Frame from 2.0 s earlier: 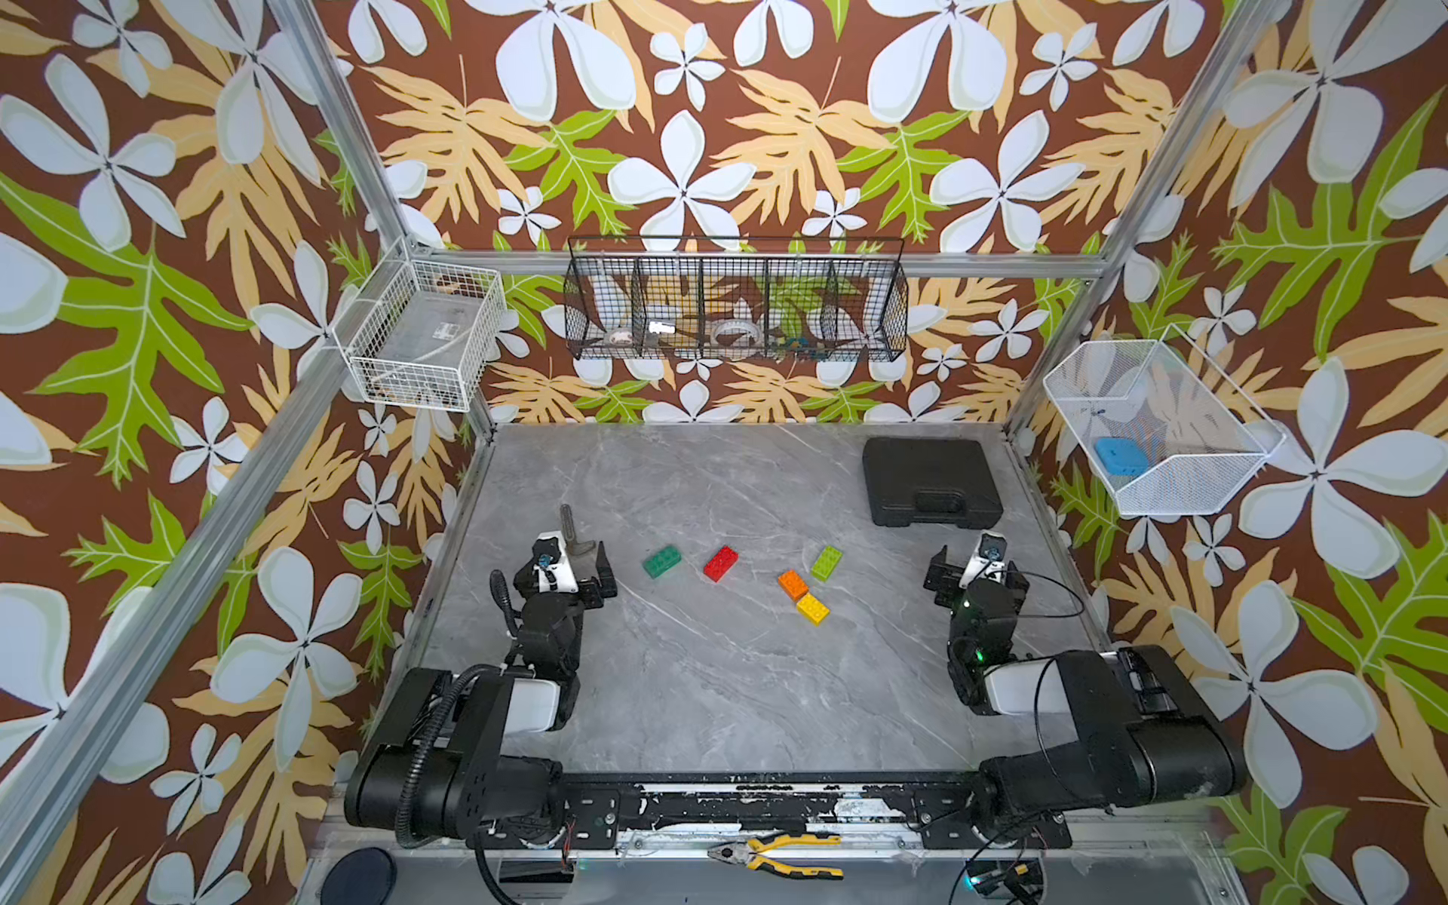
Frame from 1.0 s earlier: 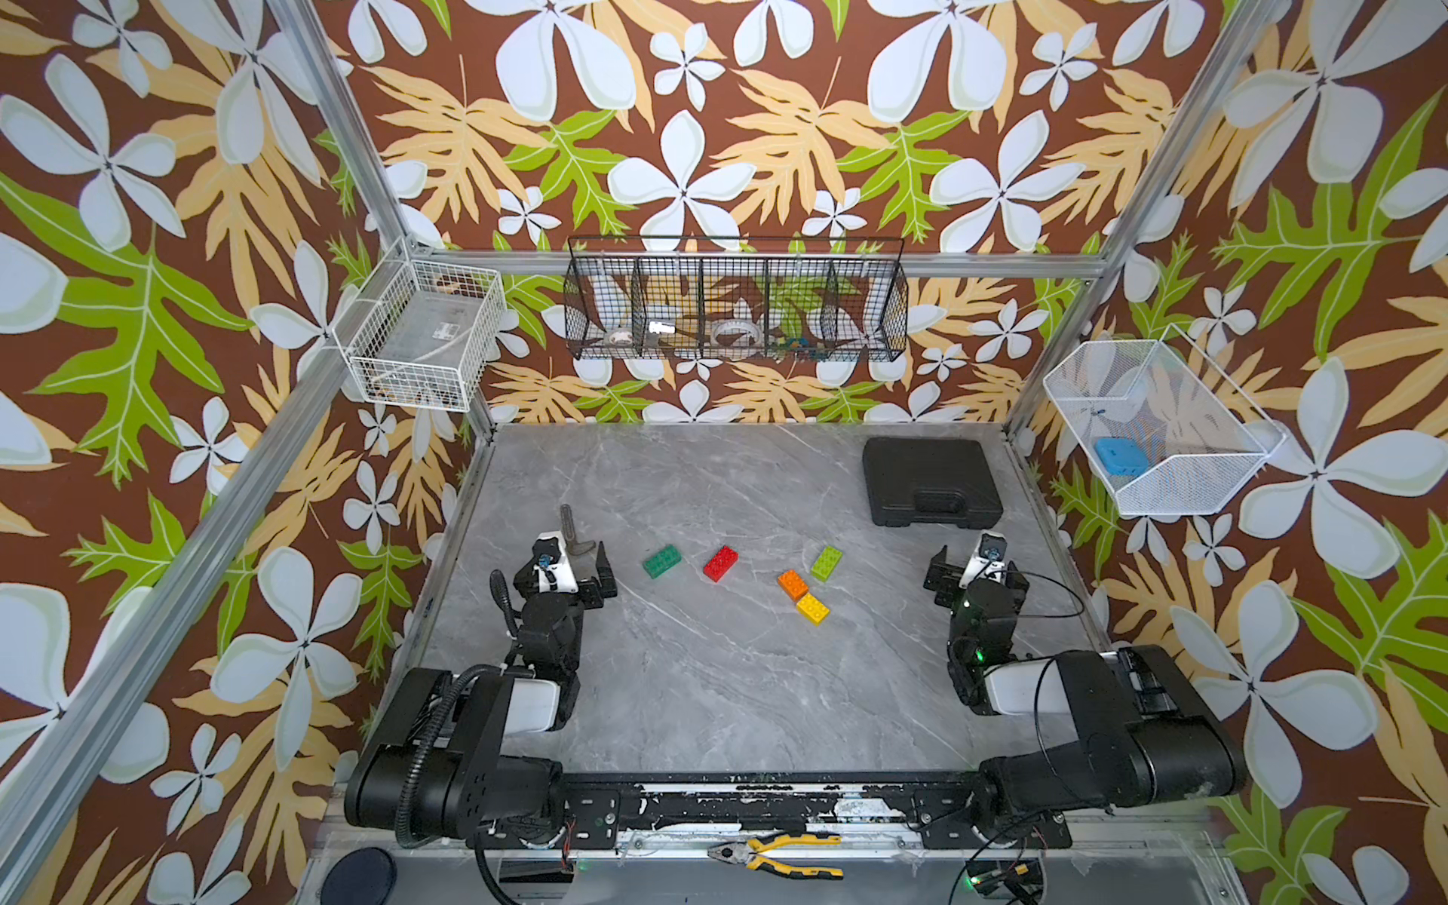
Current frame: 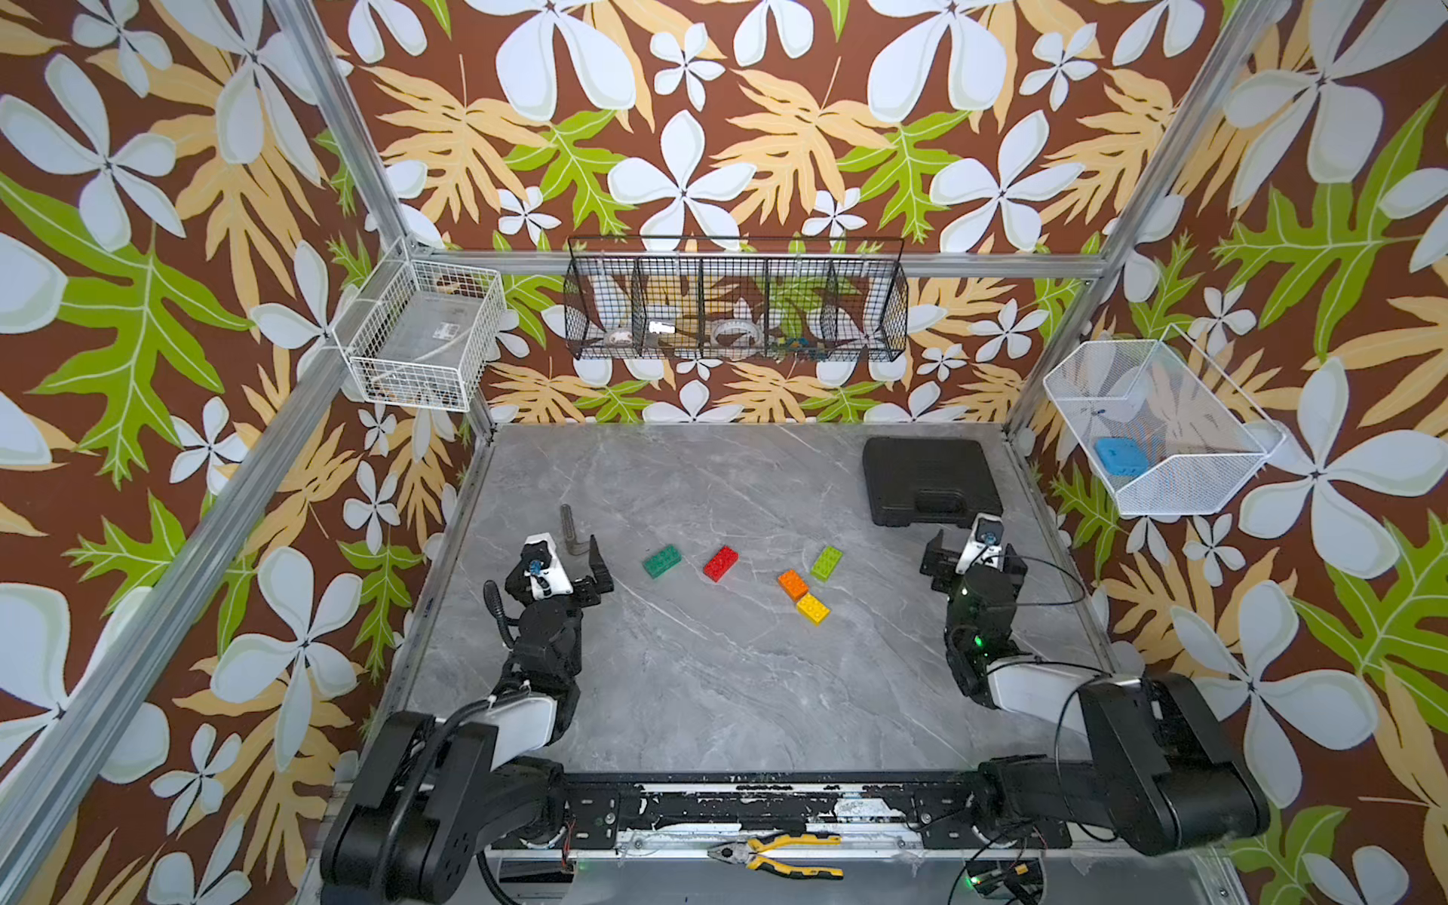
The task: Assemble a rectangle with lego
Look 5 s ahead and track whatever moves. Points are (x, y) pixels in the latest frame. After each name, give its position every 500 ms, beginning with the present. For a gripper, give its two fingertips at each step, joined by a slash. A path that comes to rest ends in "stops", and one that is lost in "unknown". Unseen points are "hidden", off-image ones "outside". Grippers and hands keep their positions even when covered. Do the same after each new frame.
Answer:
orange lego brick: (792, 584) (792, 584) (792, 584) (792, 584) hidden hidden (749, 584) (749, 584) hidden (749, 584) (749, 584)
robot's left gripper: (530, 551)/(590, 538) (499, 533)/(546, 495) (652, 545)/(684, 539) (660, 564)/(688, 558) (647, 571)/(670, 563) (651, 576)/(673, 567) (678, 582)/(702, 573) (684, 585)/(706, 577) (673, 578)/(693, 569) stops
robot's right gripper: (945, 532)/(1005, 546) (951, 509)/(997, 530) (788, 569)/(821, 563) (772, 583)/(802, 570) (750, 597)/(762, 590) (736, 592)/(765, 573) (808, 624)/(841, 607) (803, 611)/(820, 601) (760, 622)/(772, 616) (756, 628)/(781, 618) (763, 632)/(780, 627)

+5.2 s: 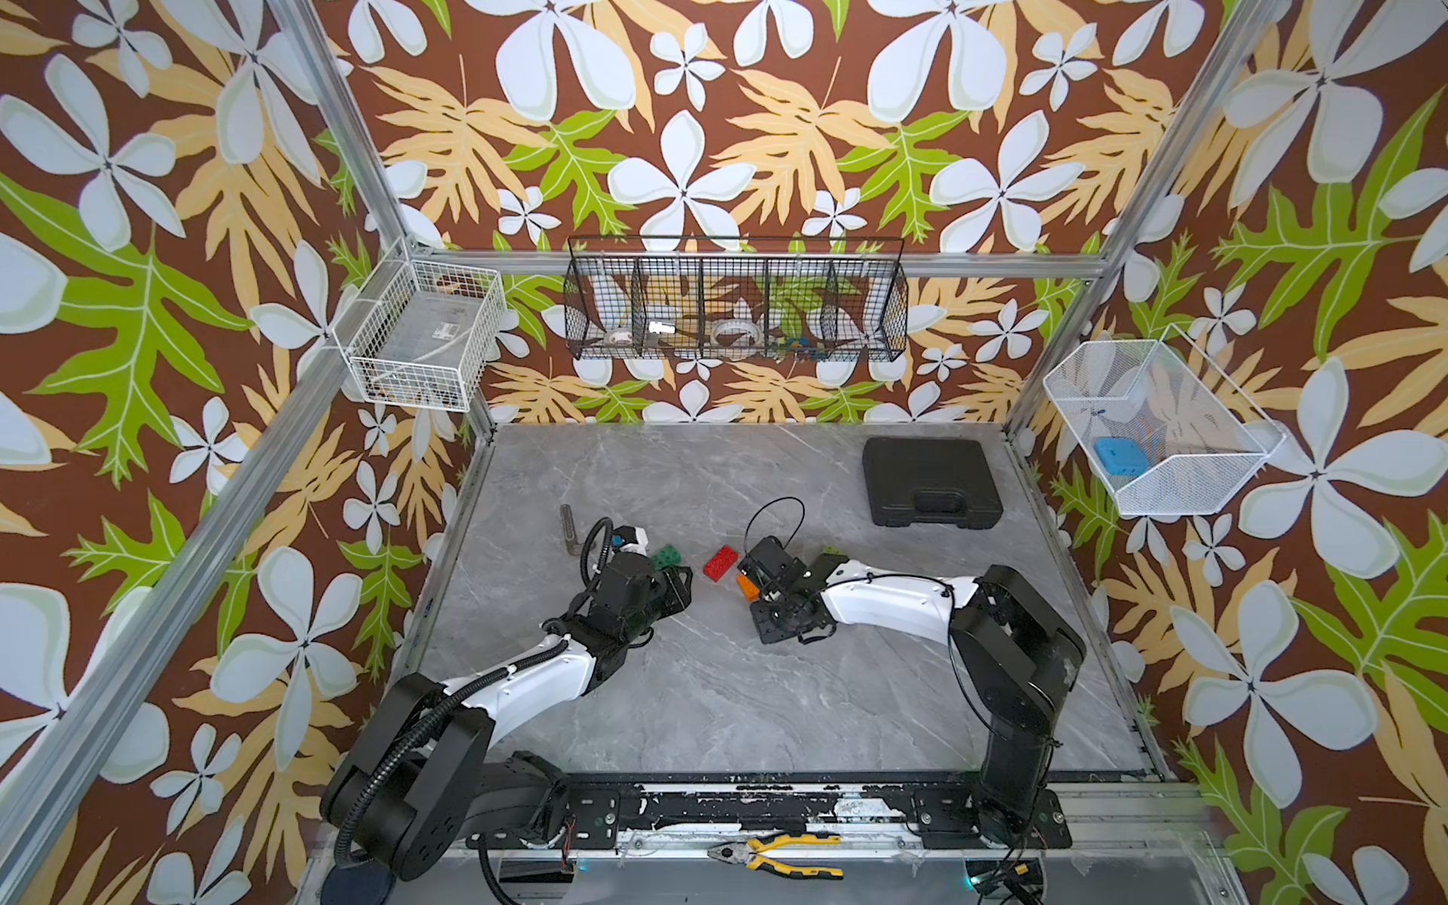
lime green lego brick: (826, 561) (826, 561) (826, 561) (826, 561) hidden hidden (826, 563) (824, 579) (796, 611) stops
robot's left gripper: (668, 580)/(689, 571) (665, 581)/(686, 573) (664, 583)/(685, 574) (664, 583)/(684, 574) (653, 573)/(674, 564) (661, 563)/(691, 554) (663, 563)/(691, 555) (665, 553)/(693, 545) (674, 540)/(702, 532) (683, 578)/(705, 569) (683, 576)/(705, 567)
robot's right gripper: (766, 627)/(781, 623) (760, 622)/(774, 618) (758, 619)/(772, 614) (754, 623)/(779, 614) (756, 583)/(788, 575) (821, 555)/(855, 560) (812, 554)/(840, 560) (826, 574)/(837, 578) (811, 578)/(834, 588) (785, 577)/(794, 576) (773, 593)/(782, 592)

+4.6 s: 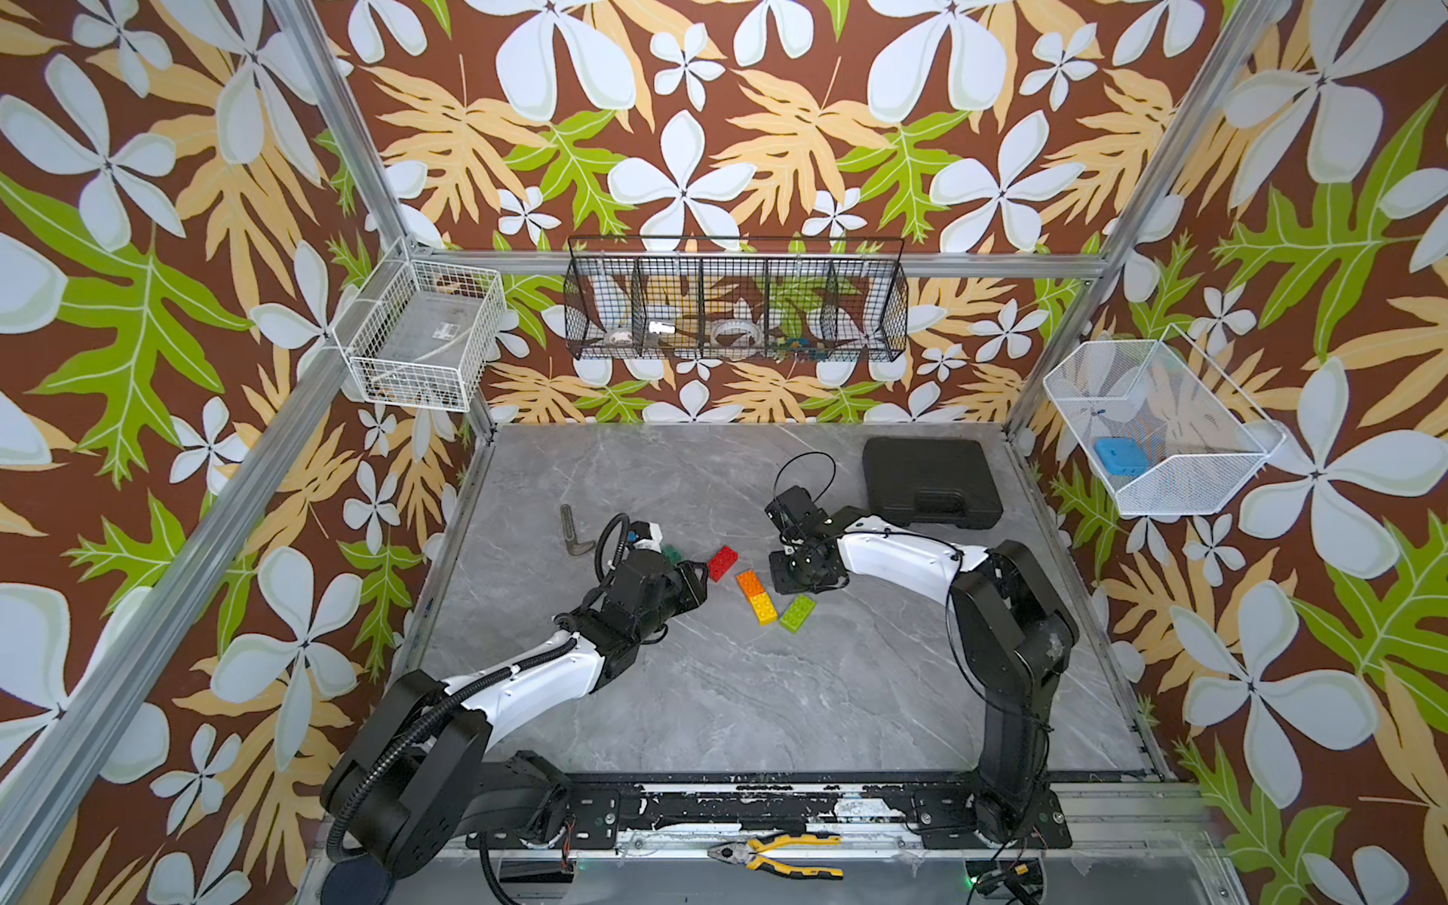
robot's left gripper: (684, 576)/(706, 567) (683, 576)/(705, 567) (682, 576)/(704, 567) (682, 571)/(705, 563) (789, 574)/(821, 585) (792, 602)/(822, 618) (792, 601)/(818, 616) (795, 608)/(809, 617) (792, 563)/(804, 575) (769, 565)/(781, 576) (760, 575)/(772, 585)
robot's right gripper: (784, 584)/(793, 583) (772, 594)/(781, 592) (769, 594)/(777, 592) (786, 566)/(800, 564) (864, 602)/(878, 606) (878, 602)/(891, 608) (873, 601)/(886, 606) (873, 600)/(885, 605) (868, 587)/(879, 592) stops

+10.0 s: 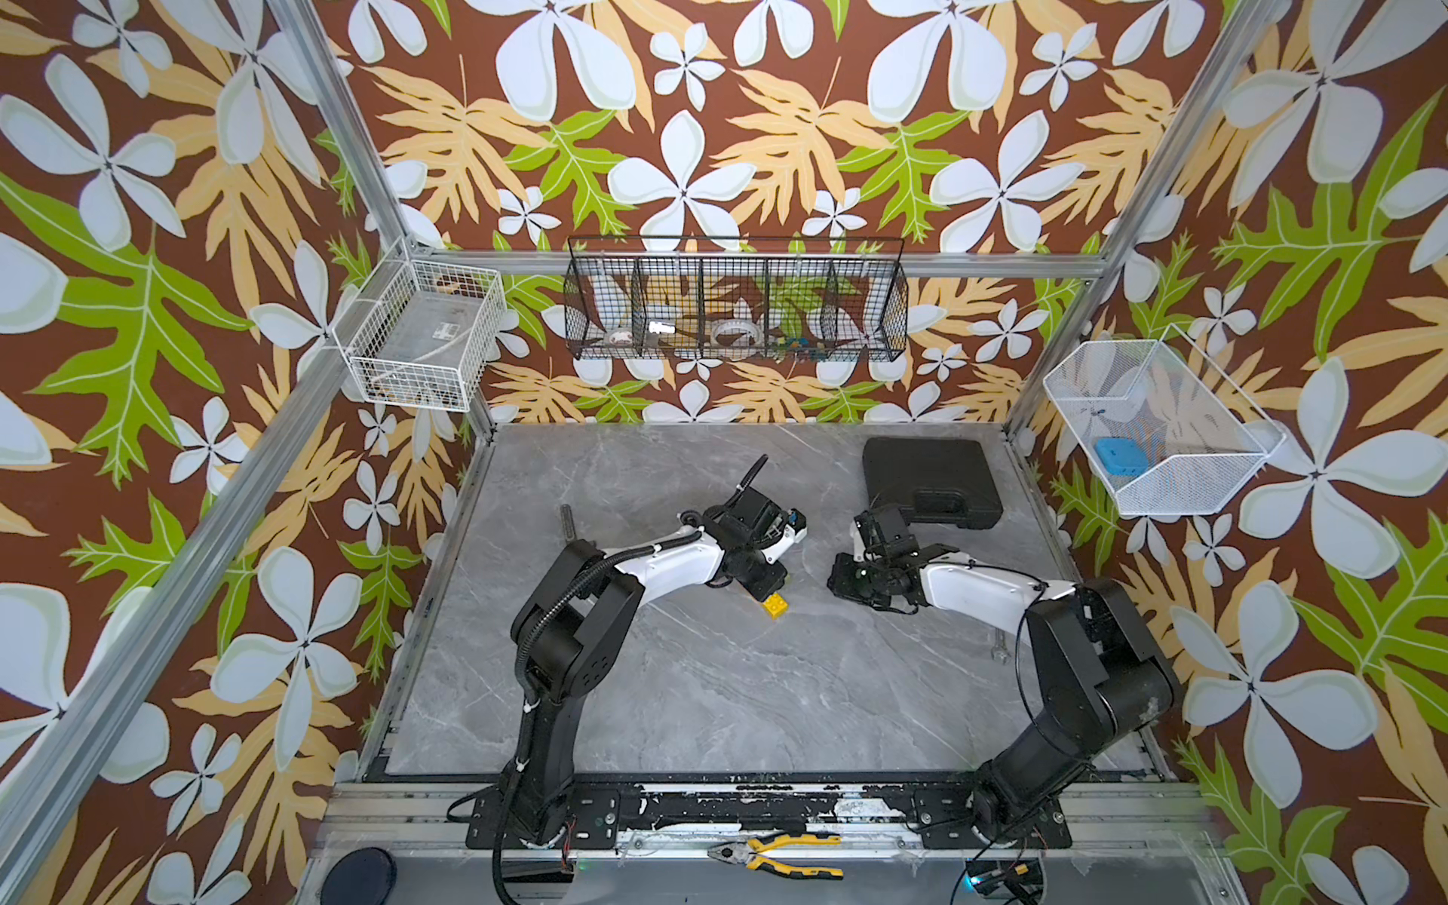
robot's left gripper: (769, 579)/(780, 590) (769, 575)/(780, 586) (768, 575)/(779, 585) (759, 578)/(775, 592) (757, 565)/(779, 584) (740, 547)/(762, 560) (730, 578)/(751, 584) (731, 583)/(752, 589) (733, 586)/(753, 592) (742, 589)/(755, 593) (748, 593)/(754, 595)
robot's right gripper: (828, 584)/(838, 587) (816, 582)/(826, 585) (816, 582)/(826, 586) (816, 583)/(826, 587) (815, 584)/(826, 587) (793, 561)/(814, 567) (767, 577)/(793, 579) stops

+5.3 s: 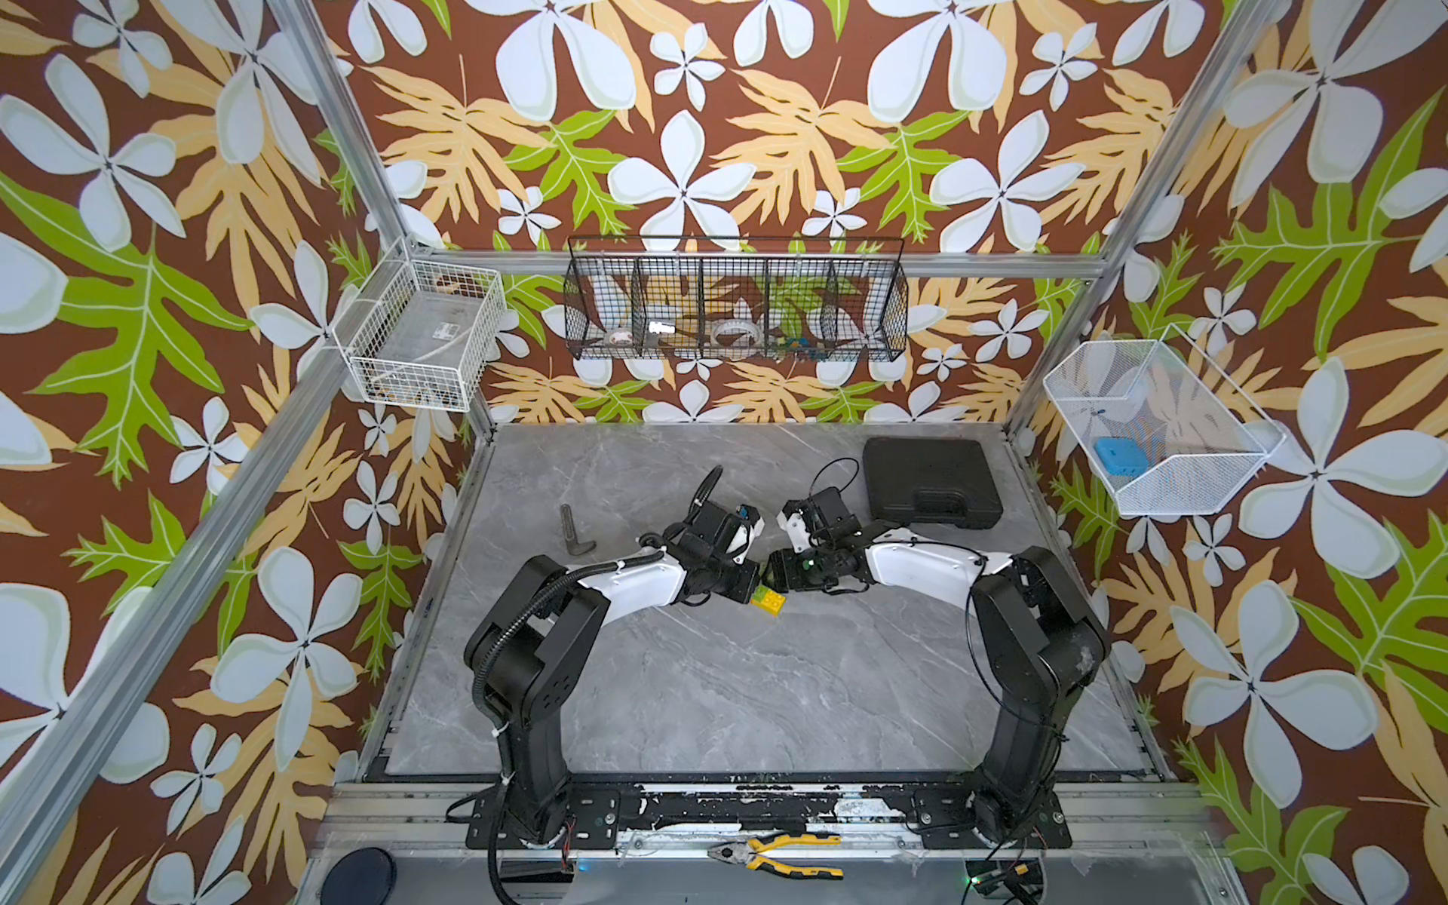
red lego brick: hidden hidden hidden hidden (720, 561) (719, 561) (718, 563) (721, 569) (729, 585) stops
robot's left gripper: (749, 592)/(755, 595) (738, 589)/(755, 596) (736, 578)/(759, 586) (704, 550)/(731, 556) (701, 544)/(727, 551) (711, 556)/(735, 565) (718, 559)/(730, 563) (715, 560)/(732, 560) (723, 587)/(739, 585) stops
robot's right gripper: (761, 584)/(787, 583) (758, 585)/(783, 584) (757, 587)/(783, 585) (769, 557)/(796, 557) (782, 565)/(809, 567) (785, 567)/(812, 568) stops

